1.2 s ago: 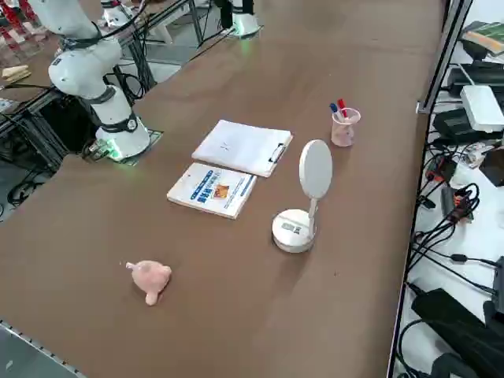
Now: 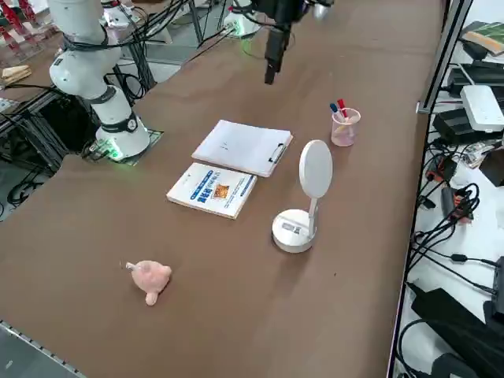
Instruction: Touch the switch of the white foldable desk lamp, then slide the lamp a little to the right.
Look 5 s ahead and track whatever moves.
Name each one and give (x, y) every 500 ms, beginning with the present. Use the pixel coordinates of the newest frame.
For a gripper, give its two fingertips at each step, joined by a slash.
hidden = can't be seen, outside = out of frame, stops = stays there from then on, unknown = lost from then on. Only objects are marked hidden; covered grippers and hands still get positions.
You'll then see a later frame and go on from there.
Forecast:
gripper: (267, 82)/(275, 72) (313, 117)/(304, 109) (337, 142)/(315, 134) (343, 153)/(311, 147) (335, 170)/(303, 163) (331, 168)/(298, 160) (328, 171)/(296, 163) (306, 177)/(284, 164) (300, 180)/(290, 167) (301, 195)/(293, 183) (303, 205)/(296, 192)

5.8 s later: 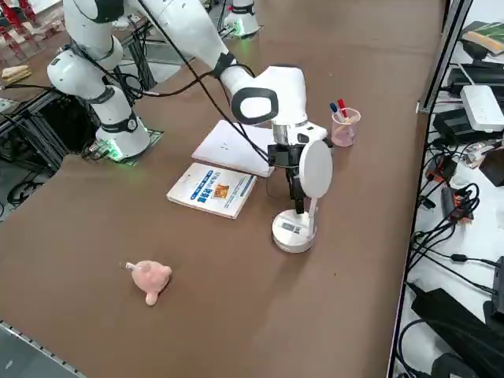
gripper: (300, 213)/(295, 199) (299, 216)/(293, 201) (298, 216)/(293, 201) (299, 215)/(293, 201) (297, 218)/(292, 203) (297, 218)/(292, 203) (299, 216)/(293, 202) (304, 201)/(298, 188) (310, 182)/(297, 172) (325, 165)/(299, 161) (334, 177)/(301, 175)

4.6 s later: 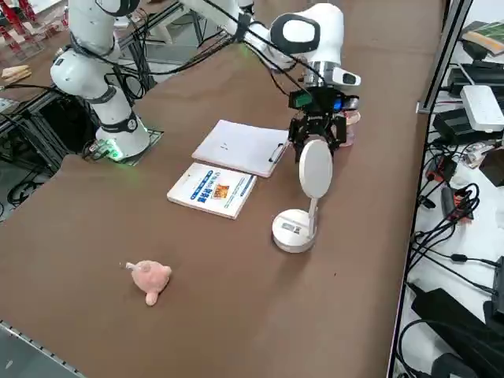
white foldable desk lamp: (305, 198) (305, 198) (305, 198) (305, 198) (305, 198) (305, 198) (305, 198) (304, 199) (300, 199) (296, 200) (289, 201)
gripper: (328, 167)/(299, 165) (331, 180)/(298, 178) (323, 187)/(289, 182) (327, 193)/(293, 189) (337, 197)/(302, 193) (333, 207)/(298, 202) (329, 215)/(294, 209) (326, 218)/(299, 214) (316, 219)/(310, 218) (316, 219)/(310, 218) (300, 224)/(294, 222)

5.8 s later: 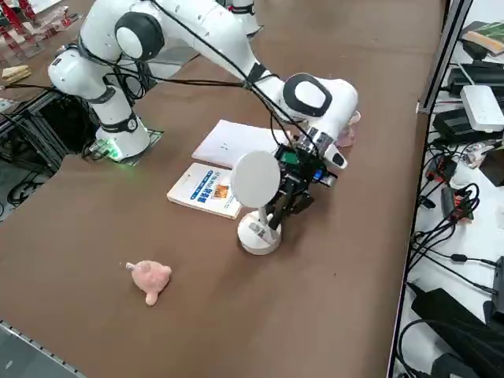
white foldable desk lamp: (257, 202) (248, 200) (238, 198) (233, 196) (234, 196) (234, 198) (234, 201) (239, 203) stops
gripper: (269, 227)/(265, 224) (253, 230)/(250, 226) (246, 224)/(243, 220) (246, 224)/(243, 220) (247, 224)/(244, 220) (246, 225)/(244, 222) (247, 229)/(244, 225) (249, 234)/(246, 229) (251, 235)/(246, 228) (253, 236)/(246, 226) (257, 236)/(248, 223)

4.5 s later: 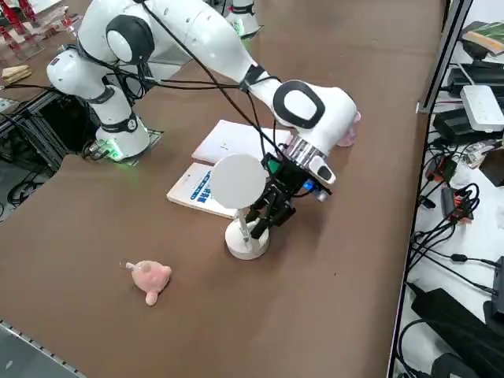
gripper: (253, 236)/(246, 226) (257, 236)/(248, 223) (273, 228)/(256, 210) (295, 202)/(274, 188) (310, 140)/(289, 129) (298, 92)/(282, 80) (272, 59)/(265, 46) (249, 42)/(250, 28) (230, 33)/(235, 19) (225, 30)/(238, 15) (232, 23)/(247, 9)

